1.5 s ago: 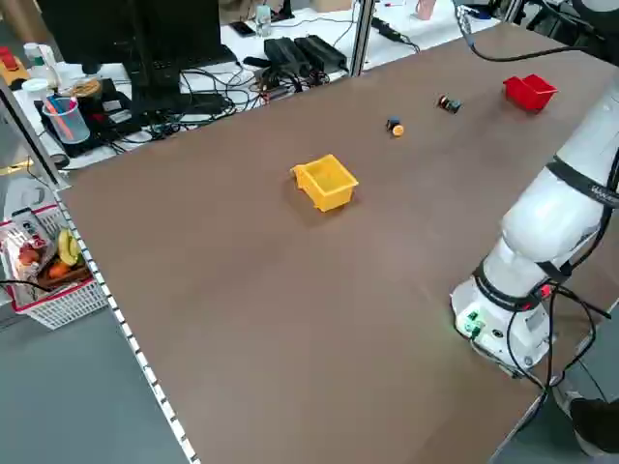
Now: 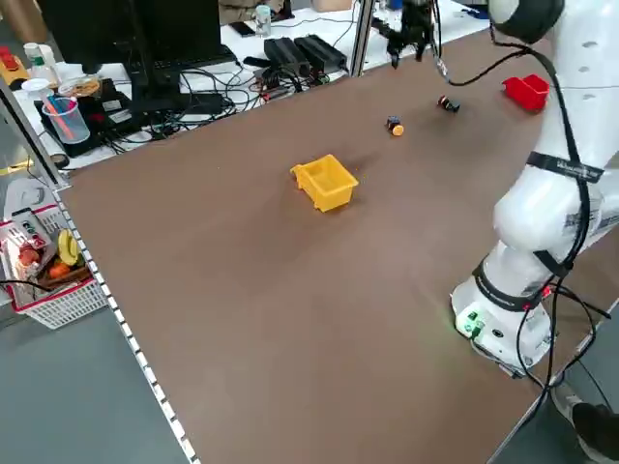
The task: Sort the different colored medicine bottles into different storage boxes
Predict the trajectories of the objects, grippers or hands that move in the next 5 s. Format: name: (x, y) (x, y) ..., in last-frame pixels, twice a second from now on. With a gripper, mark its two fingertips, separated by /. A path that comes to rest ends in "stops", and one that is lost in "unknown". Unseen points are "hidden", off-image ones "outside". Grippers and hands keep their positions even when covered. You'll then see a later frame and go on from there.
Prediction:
small dark bottle with yellow cap: (395, 127) (395, 127) (395, 127) (395, 127) (395, 127) (395, 127) (395, 126) (391, 128) (363, 139) (334, 151) (322, 168)
left gripper: (396, 68)/(419, 61) (388, 103)/(409, 95) (386, 119)/(404, 112) (387, 123)/(402, 116) (387, 126)/(400, 120) (388, 128)/(399, 122) (388, 127)/(399, 122) (383, 128)/(393, 124) (355, 140)/(365, 136) (327, 153)/(336, 148) (313, 162)/(327, 157)

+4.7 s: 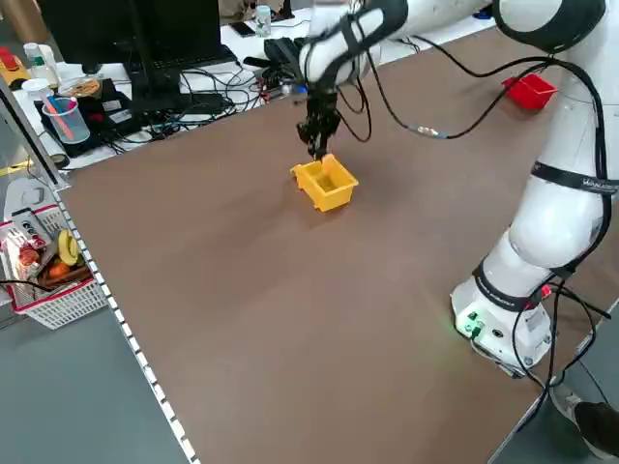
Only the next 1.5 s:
small dark bottle with yellow cap: (323, 156) (321, 177) (321, 182) (320, 183)
left gripper: (315, 158)/(325, 153) (311, 166)/(328, 159) (314, 115)/(337, 107) (319, 50)/(346, 41)

